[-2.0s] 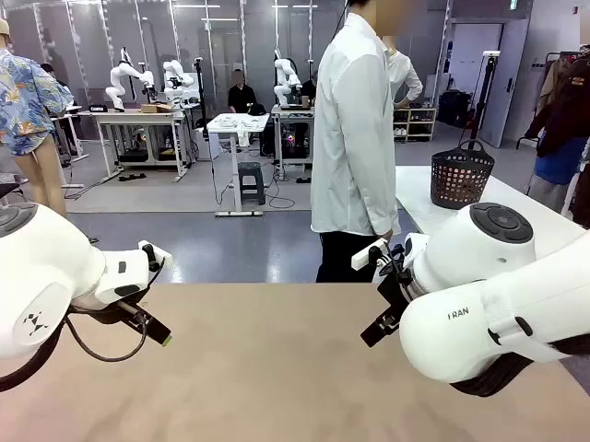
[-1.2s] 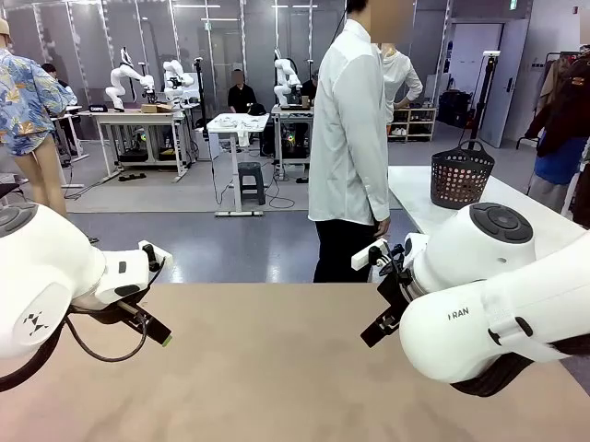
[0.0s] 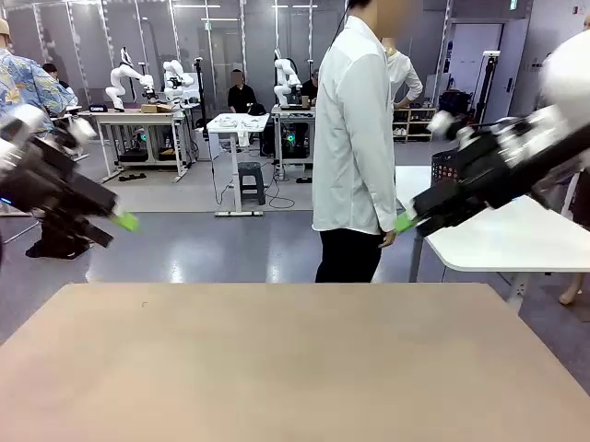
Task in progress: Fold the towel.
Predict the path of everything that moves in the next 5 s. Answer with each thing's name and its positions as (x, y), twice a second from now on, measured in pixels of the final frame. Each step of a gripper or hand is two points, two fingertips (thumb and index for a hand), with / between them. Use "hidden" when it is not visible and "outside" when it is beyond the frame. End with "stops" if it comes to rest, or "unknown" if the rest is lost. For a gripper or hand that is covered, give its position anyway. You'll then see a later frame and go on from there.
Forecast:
black perforated basket: (461, 178) (461, 178) (461, 178) (460, 178) (460, 178) (425, 192) (382, 209) (354, 227) (385, 248) (417, 268) (432, 274)
pink towel: (459, 184) (459, 184) (459, 184) (459, 184) (458, 184) (426, 199) (385, 217) (358, 236) (386, 256) (415, 277) (349, 296)
hand on the left: (394, 240)/(382, 247) (392, 240)/(380, 247) (404, 222)/(397, 231) (426, 194)/(425, 204) (447, 166)/(453, 178) (410, 157)/(417, 166) (360, 154)/(365, 158) (327, 160)/(331, 161) (367, 203)/(371, 208) (407, 246)/(411, 255) (341, 267)/(342, 276)
hand on the right: outside outside outside outside (440, 152)/(451, 153) (416, 162)/(428, 164) (386, 175)/(400, 178) (371, 190)/(386, 193) (414, 212)/(428, 211) (458, 235)/(471, 230) (472, 243)/(482, 236)
robot's left gripper: (138, 235)/(115, 245) outside outside stops
robot's right gripper: (417, 239)/(394, 234) (542, 219)/(548, 181) outside outside stops

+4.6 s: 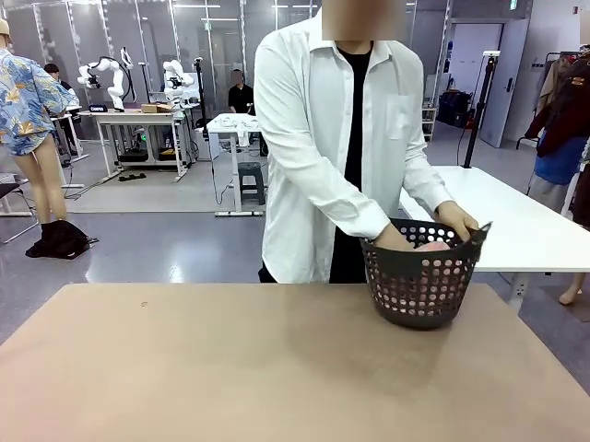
black perforated basket: (423, 273) (434, 274) (444, 276) (437, 278) stops
pink towel: (420, 281) (331, 300) (242, 319) (217, 328) (213, 330) (226, 316) (224, 312) (218, 310) (229, 315) (254, 298) (265, 199)
hand on the left: (415, 254)/(419, 264) (323, 270)/(323, 279) (230, 287)/(227, 294) (238, 246)/(233, 258) (269, 289)/(277, 299) (290, 227)/(287, 237) (274, 195)/(268, 204) (248, 178)/(244, 185) (228, 216)/(218, 229) (231, 231)/(229, 239) (182, 52)/(189, 67)
hand on the right: (466, 239)/(479, 234) (474, 244)/(483, 236) (481, 249)/(487, 239) (474, 248)/(480, 239) (471, 204)/(486, 214) (342, 175)/(347, 189) (302, 205)/(307, 229) (291, 248)/(301, 285) (315, 250)/(323, 262) (329, 233)/(336, 237) (364, 41)/(357, 58)

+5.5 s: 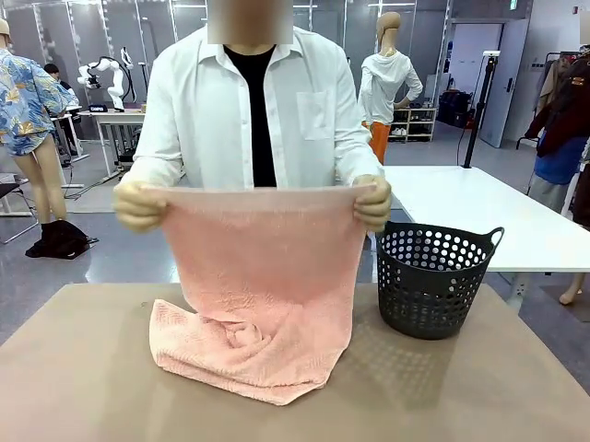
pink towel: (261, 291) (259, 294) (260, 288) (263, 289) (266, 289) (269, 288) (269, 286) (269, 282) (268, 279) stops
hand on the left: (157, 189)/(166, 203) (138, 205)/(142, 222) (143, 190)/(135, 207) (151, 188)/(137, 206) (155, 187)/(140, 205) (160, 185)/(144, 204) (157, 181)/(143, 199) (153, 176)/(142, 194) (149, 171)/(140, 189) (144, 169)/(136, 188) (139, 167)/(130, 185)
hand on the right: (358, 185)/(355, 201) (367, 193)/(369, 211) (372, 185)/(376, 204) (379, 188)/(381, 207) (385, 188)/(387, 207) (390, 188)/(393, 207) (393, 184)/(394, 202) (395, 178)/(395, 197) (397, 173)/(395, 191) (395, 171)/(392, 188) (392, 170)/(388, 187)
robot's left gripper: outside outside outside outside outside (24, 93)/outside (79, 134)/(73, 111) (79, 143)/(78, 120) (83, 146)/(86, 121) (136, 153)/(156, 128) (142, 158)/(163, 133)
robot's right gripper: outside outside outside outside outside (537, 55)/(517, 79) (449, 60)/(436, 94) (437, 66)/(425, 98) (434, 68)/(423, 101) (405, 93)/(404, 125) (394, 104)/(394, 136)

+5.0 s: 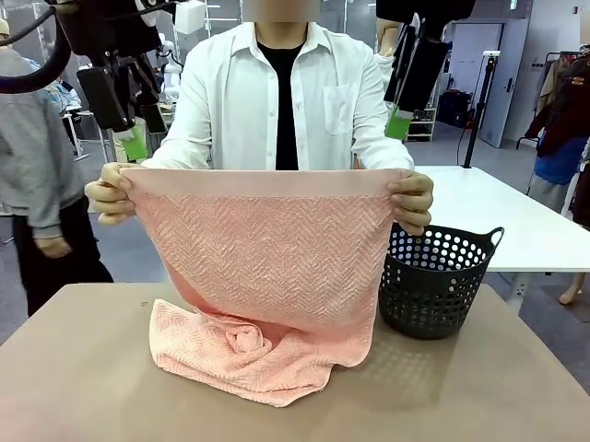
hand on the left: (139, 167)/(130, 185) (136, 167)/(129, 185) (134, 167)/(128, 184) (131, 167)/(127, 184) (129, 169)/(124, 186) (127, 171)/(122, 188) (123, 173)/(116, 189) (118, 174)/(112, 189) (118, 174)/(112, 189) (117, 185)/(112, 199) (114, 198)/(112, 212)
hand on the right: (392, 170)/(388, 187) (393, 170)/(390, 187) (394, 170)/(392, 186) (395, 170)/(394, 186) (395, 170)/(392, 186) (393, 170)/(389, 186) (392, 170)/(387, 186) (391, 170)/(386, 185) (389, 171)/(384, 186) (388, 178)/(383, 192) (386, 186)/(383, 201)
robot's left gripper: (142, 158)/(163, 133) (152, 170)/(172, 146) (158, 180)/(177, 155) (148, 186)/(166, 162) (135, 199)/(152, 175) (139, 210)/(148, 196) (136, 203)/(138, 199) stops
robot's right gripper: (394, 104)/(394, 136) (383, 121)/(384, 154) (371, 142)/(375, 173) (368, 163)/(374, 193) (368, 177)/(375, 207) (368, 185)/(374, 212) (367, 192)/(371, 211) (367, 202)/(368, 205) stops

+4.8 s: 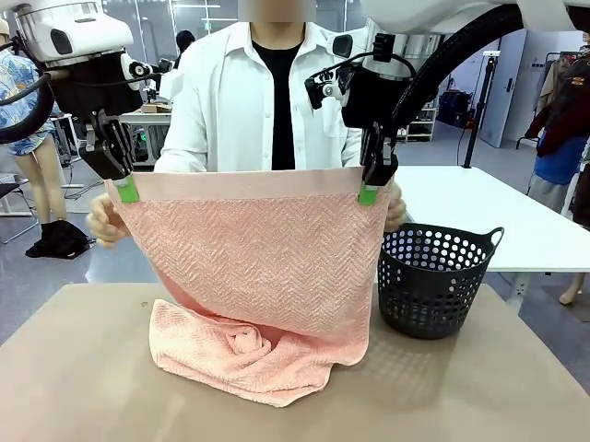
pink towel: (257, 278) (257, 278) (257, 278) (257, 278) (257, 278) (257, 278) (257, 278) (258, 277) (264, 269) (270, 261) (267, 255)

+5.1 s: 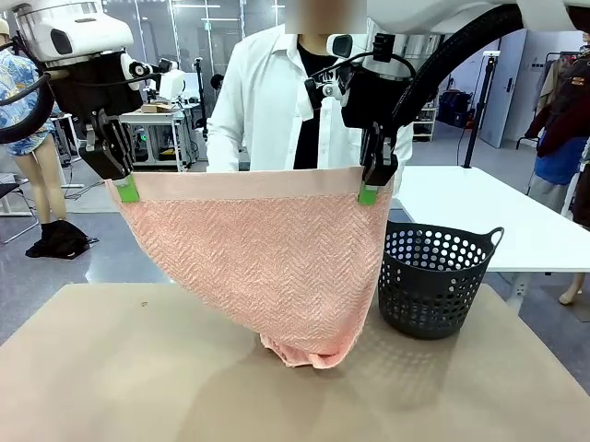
pink towel: (266, 254) (264, 248) (258, 215) (254, 194) (253, 191) (259, 236) (255, 258) (255, 262) stops
hand on the left: outside outside (263, 175)/(268, 183) (228, 118)/(233, 127) (195, 75)/(200, 84) (196, 133)/(199, 146) (160, 148)/(154, 167) (123, 167)/(113, 180) (119, 167)/(113, 178) (119, 161)/(116, 172) (124, 161)/(126, 171)
hand on the right: outside outside (285, 116)/(278, 127) (301, 103)/(295, 115) (325, 97)/(320, 110) (360, 132)/(356, 143) (386, 150)/(384, 163) (385, 166)/(383, 179) (386, 167)/(383, 178) (387, 161)/(384, 172) (388, 161)/(384, 170)
robot's left gripper: (133, 201)/(134, 200) (133, 201)/(134, 200) (133, 201)/(134, 200) (133, 201)/(134, 200) (133, 201)/(134, 200) (133, 201)/(134, 200) (133, 201)/(134, 200) (134, 201)/(134, 200) (129, 206)/(137, 194) (123, 200)/(138, 179) (119, 162)/(132, 137)
robot's right gripper: (366, 203)/(366, 204) (366, 203)/(366, 204) (366, 203)/(366, 204) (366, 203)/(366, 204) (366, 203)/(366, 204) (366, 203)/(366, 204) (366, 203)/(366, 204) (366, 203)/(366, 204) (365, 199)/(366, 206) (366, 178)/(372, 205) (370, 144)/(376, 177)

